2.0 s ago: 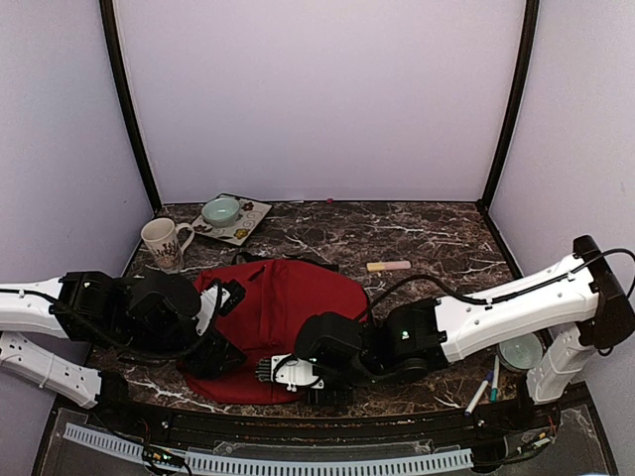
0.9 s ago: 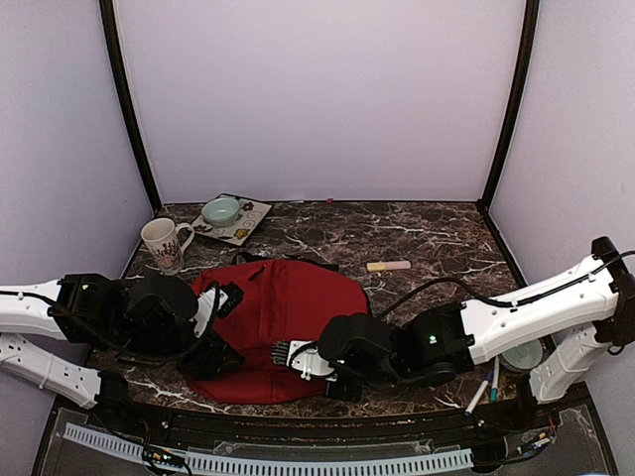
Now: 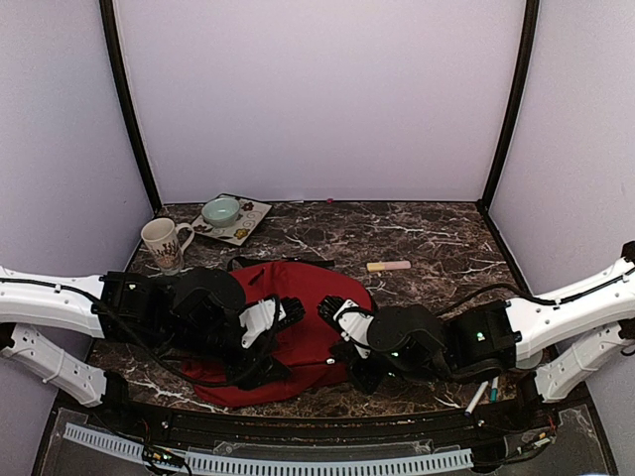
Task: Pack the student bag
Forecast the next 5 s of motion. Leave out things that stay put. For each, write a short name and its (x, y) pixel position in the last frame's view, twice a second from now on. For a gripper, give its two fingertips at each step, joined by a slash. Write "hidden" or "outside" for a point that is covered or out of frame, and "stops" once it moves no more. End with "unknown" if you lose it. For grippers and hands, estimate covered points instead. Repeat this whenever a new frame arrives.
red backpack: (278, 330) (279, 331) (283, 333) (285, 336) (284, 337) (283, 338) (283, 340) (283, 342) (278, 344) (279, 343) (292, 325)
robot's left gripper: (278, 346)/(289, 374) (293, 346)/(303, 376) (312, 351)/(321, 376) (324, 357)/(325, 359) (298, 354)/(299, 356) (291, 351)/(292, 354) (295, 340)/(312, 376) (325, 348)/(335, 369) (319, 352)/(320, 353) (294, 353)/(295, 354) (308, 334)/(308, 335)
robot's right gripper: (331, 349)/(332, 349) (334, 345)/(334, 345) (344, 336)/(344, 336) (357, 330)/(357, 329) (371, 314)/(371, 314) (369, 313)/(370, 313) (357, 319)/(357, 319) (354, 312)/(354, 312) (365, 303)/(365, 303) (377, 281)/(377, 281) (404, 282)/(404, 282)

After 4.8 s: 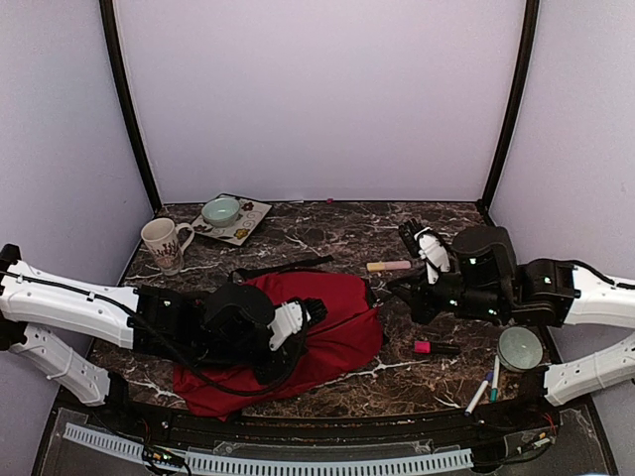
red backpack: (280, 342) (305, 305) (291, 311) (283, 313) (283, 313) (283, 313) (280, 315) (272, 319) (263, 329) (254, 344) (253, 345)
robot's left gripper: (303, 348)/(303, 349) (304, 303)/(304, 304) (265, 305)/(272, 317) (234, 286)/(262, 313) (256, 292)/(278, 321) (304, 326)/(321, 350) (303, 329)/(304, 331) (254, 330)/(255, 331) (244, 333)/(245, 335) (231, 323)/(248, 350) (251, 340)/(266, 373)
robot's right gripper: (391, 283)/(391, 283) (407, 285)/(407, 285) (369, 309)/(369, 309) (327, 305)/(327, 305) (319, 306)/(319, 305) (333, 302)/(333, 302) (348, 300)/(349, 300) (362, 297)/(362, 297) (328, 310)/(329, 310) (286, 344)/(286, 343) (276, 324)/(276, 324)

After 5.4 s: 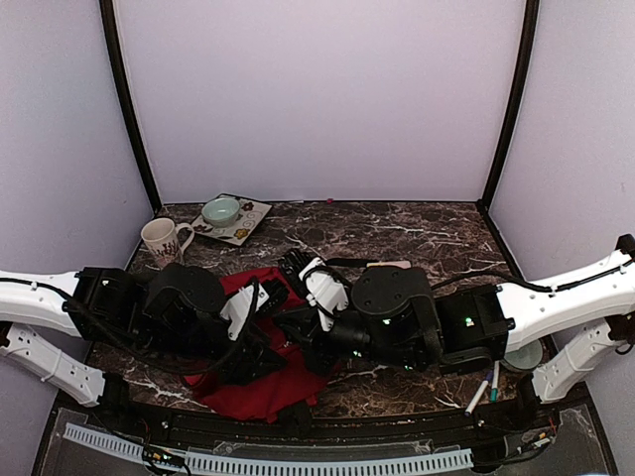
red backpack: (257, 344) (259, 339) (295, 343) (281, 340) (264, 338) (260, 337) (263, 344) (262, 350) (242, 355) stops
robot's left gripper: (271, 344)/(285, 363) (270, 344)/(271, 345) (334, 326)/(335, 327) (274, 330)/(274, 331) (250, 331)/(250, 332) (229, 323)/(230, 324) (209, 319)/(211, 322) (245, 329)/(267, 356) (284, 344)/(305, 371) (275, 357)/(276, 358) (271, 357)/(272, 358)
robot's right gripper: (275, 318)/(275, 318) (313, 298)/(313, 298) (376, 283)/(376, 283) (360, 307)/(361, 306) (362, 299)/(362, 299) (351, 297)/(352, 297) (343, 291)/(343, 291) (307, 326)/(307, 326) (281, 328)/(281, 328) (297, 320)/(298, 320) (332, 313)/(332, 313)

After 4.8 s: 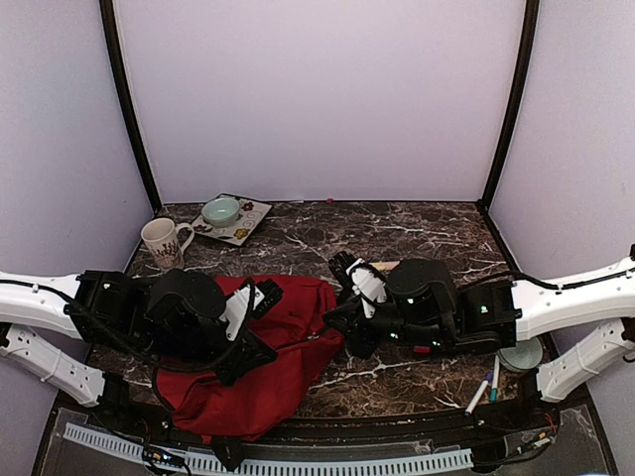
red backpack: (246, 355) (247, 356) (248, 358) (249, 359) (265, 358) (295, 339) (310, 320) (282, 332) (272, 332) (275, 336) (278, 339)
robot's left gripper: (273, 356)/(274, 357) (270, 360)/(271, 361) (277, 372)/(278, 374) (279, 377)/(280, 378) (282, 380)/(283, 381) (300, 356)/(301, 358) (270, 325)/(272, 326) (225, 330)/(235, 336) (194, 326)/(221, 331) (167, 356)/(192, 353) (181, 380)/(203, 377)
robot's right gripper: (326, 315)/(326, 315) (327, 315)/(340, 304) (326, 287)/(359, 282) (326, 303)/(344, 304) (335, 305)/(335, 305) (396, 311)/(396, 311) (398, 328)/(398, 329) (346, 361)/(348, 360) (334, 367)/(352, 351) (330, 311)/(362, 297) (314, 315)/(347, 306)

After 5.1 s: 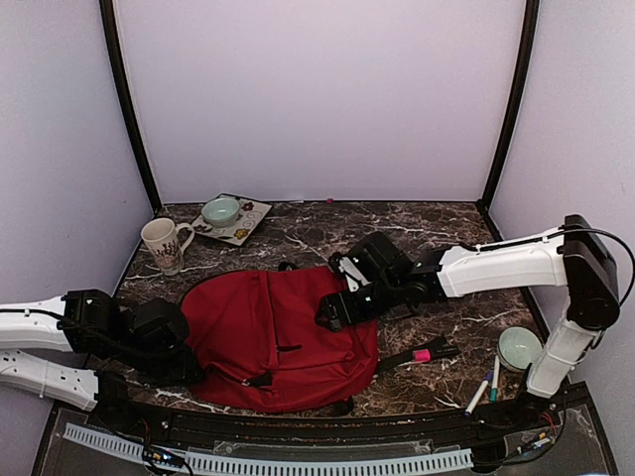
red backpack: (279, 339) (279, 331) (280, 326) stops
robot's left gripper: (183, 381)/(204, 378) (190, 358)/(211, 354) (200, 317)/(220, 316) (183, 287)/(204, 283) (205, 298)/(226, 294) (231, 289)/(253, 290) (225, 270)/(247, 279) (224, 272)/(246, 281) (227, 284)/(249, 291) (229, 332)/(250, 339) (239, 340)/(257, 347)
robot's right gripper: (316, 321)/(349, 312) (318, 357)/(352, 347) (314, 353)/(349, 338) (320, 311)/(345, 276) (313, 337)/(321, 295) (295, 354)/(301, 321) (266, 346)/(272, 325) (271, 347)/(273, 335) (271, 342)/(272, 341) (276, 337)/(276, 336) (279, 334)/(279, 334)

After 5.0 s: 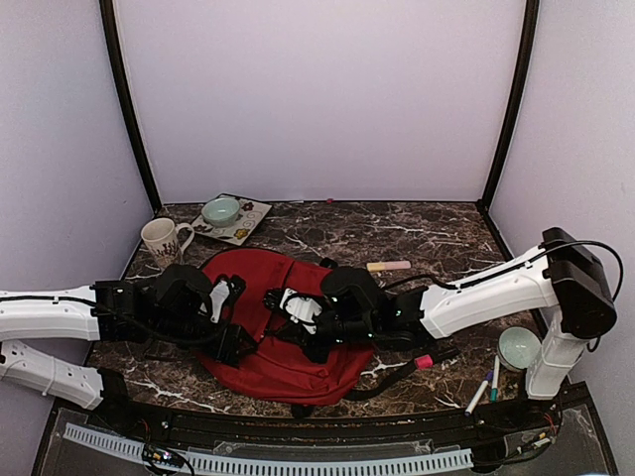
robot's left gripper: (239, 340)/(257, 347) (249, 337)/(251, 337) (241, 330)/(249, 334) (254, 325)/(262, 329) (257, 325)/(258, 326) (258, 309)/(272, 315) (260, 312)/(264, 313) (256, 311)/(256, 311) (257, 314)/(258, 314) (258, 315)/(259, 315) (248, 301)/(265, 307)
robot's right gripper: (279, 334)/(279, 334) (278, 314)/(278, 313) (280, 305)/(280, 305) (278, 305)/(278, 305) (296, 284)/(296, 283) (302, 276)/(302, 276) (303, 274)/(303, 274) (306, 256)/(306, 256) (306, 272)/(306, 272) (293, 286)/(293, 286) (299, 303)/(299, 303)

